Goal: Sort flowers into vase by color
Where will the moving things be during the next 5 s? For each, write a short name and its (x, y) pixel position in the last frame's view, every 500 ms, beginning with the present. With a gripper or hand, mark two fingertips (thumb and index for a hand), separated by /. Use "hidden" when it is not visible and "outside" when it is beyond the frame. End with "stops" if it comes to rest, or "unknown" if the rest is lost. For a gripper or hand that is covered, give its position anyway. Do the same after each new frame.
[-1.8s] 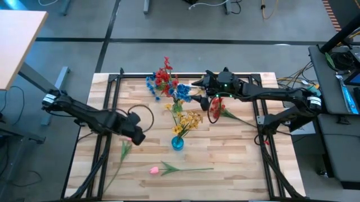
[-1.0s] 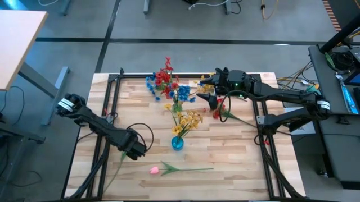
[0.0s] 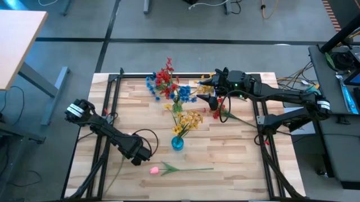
pink tulip: (120, 160) (124, 157) (138, 142) (153, 130) (160, 125) (165, 121) (171, 120) (175, 122) (177, 122) (180, 121) (178, 119)
robot's left gripper: (125, 152)/(126, 153) (129, 150)/(129, 150) (137, 140)/(137, 140) (156, 133)/(156, 133) (164, 126)/(164, 126) (169, 125)/(169, 125) (171, 125)/(171, 125) (171, 122)/(171, 122) (173, 122)/(173, 122) (178, 120)/(178, 120) (177, 120)/(177, 120)

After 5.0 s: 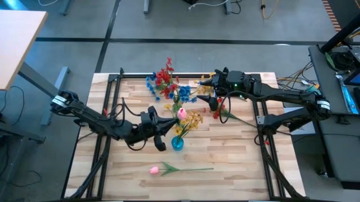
pink tulip: (178, 119) (173, 118) (174, 124) (177, 128) (179, 132) stops
robot's left gripper: (177, 120)/(177, 120) (170, 121)/(170, 121) (172, 127)/(172, 127) (175, 127)/(175, 127) (177, 130)/(177, 130) (176, 133)/(176, 138) (176, 137)/(175, 148) (177, 132)/(177, 142) (176, 130)/(177, 138) (177, 131)/(177, 134) (177, 131)/(178, 134)
robot's right gripper: (197, 96)/(200, 85) (197, 96)/(200, 85) (208, 112)/(206, 97) (189, 141)/(186, 125) (175, 139)/(174, 127) (175, 135)/(175, 134) stops

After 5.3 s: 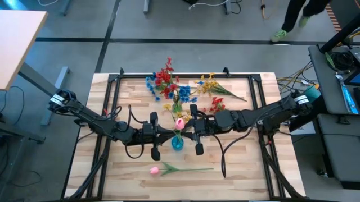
pink tulip: (178, 130) (176, 123) (171, 121) (172, 121) (177, 124) (179, 128) (181, 132) (183, 139) (184, 150) (185, 155) (184, 155)
human hand on the right: outside (304, 7)/(310, 9) (284, 15)/(286, 19) (268, 27)/(272, 29) (258, 40)/(262, 42) (262, 36)/(261, 40) (272, 21)/(267, 26) (278, 13)/(270, 17) stops
robot's left gripper: (177, 132)/(177, 132) (176, 134)/(176, 134) (170, 132)/(170, 132) (174, 131)/(174, 131) (176, 133)/(176, 133) (178, 135)/(178, 136) (176, 133)/(178, 140) (168, 130)/(170, 140) (162, 126)/(163, 135) (161, 125)/(163, 134) (156, 115)/(159, 124)
robot's right gripper: (174, 134)/(174, 132) (181, 137)/(180, 126) (188, 136)/(186, 124) (188, 136)/(187, 124) (188, 136)/(187, 124) (188, 136)/(187, 124) (189, 136)/(187, 125) (202, 129)/(203, 119) (227, 138)/(232, 131) (234, 130)/(240, 125) (229, 121)/(238, 114)

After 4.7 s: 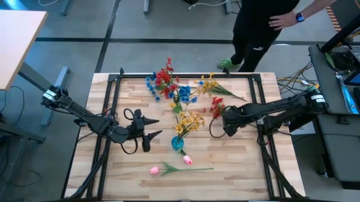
red flower bunch: (226, 112) (226, 112) (226, 112) (226, 112) (225, 104) (226, 81) (222, 55) (211, 46) (200, 52) (190, 61) (181, 67)
human hand on the right: (278, 13)/(270, 18) (279, 13)/(271, 18) (279, 13)/(271, 17) (280, 12)/(272, 17) (280, 12)/(272, 17) (279, 13)/(270, 17) (278, 13)/(270, 17) (278, 13)/(270, 17) (276, 12)/(267, 16) (273, 11)/(264, 14) (263, 14)/(255, 18)
robot's left gripper: (159, 121)/(162, 130) (154, 113)/(157, 122) (156, 116)/(159, 125) (157, 117)/(160, 126) (158, 115)/(161, 124) (153, 107)/(158, 115) (154, 106)/(157, 115) (150, 103)/(154, 111) (147, 99)/(151, 106) (146, 94)/(150, 101) (146, 94)/(150, 101)
robot's right gripper: (232, 127)/(240, 121) (227, 119)/(235, 112) (230, 121)/(237, 114) (229, 121)/(233, 117) (231, 118)/(231, 118) (231, 98)/(232, 98) (220, 64)/(221, 64) (203, 58)/(204, 57) (194, 65)/(194, 64) (182, 74)/(182, 74) (177, 80)/(177, 80)

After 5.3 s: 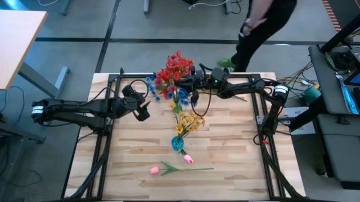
red flower bunch: (178, 71) (176, 74) (176, 74) (172, 75) (170, 76) (171, 77) (171, 77) (171, 78) stops
robot's left gripper: (145, 94)/(150, 101) (145, 93)/(150, 101) (145, 93)/(150, 100) (153, 100)/(156, 108) stops

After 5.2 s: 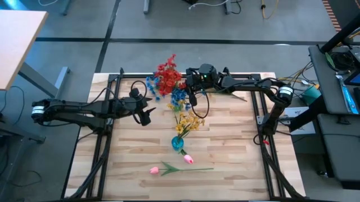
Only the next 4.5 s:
robot's left gripper: (152, 99)/(155, 107) (152, 99)/(155, 107) (152, 100)/(155, 107) (152, 100)/(155, 107) (152, 100)/(155, 107) (152, 100)/(155, 107) (152, 100)/(155, 108) (152, 100)/(155, 108) (152, 100)/(155, 107) (159, 93)/(162, 100)
robot's right gripper: (176, 90)/(175, 90) (175, 89)/(175, 89) (175, 90)/(175, 85) (174, 87)/(174, 83) (175, 88)/(175, 88) (175, 90)/(175, 89) (176, 90)/(176, 85) (185, 77)/(186, 71) stops

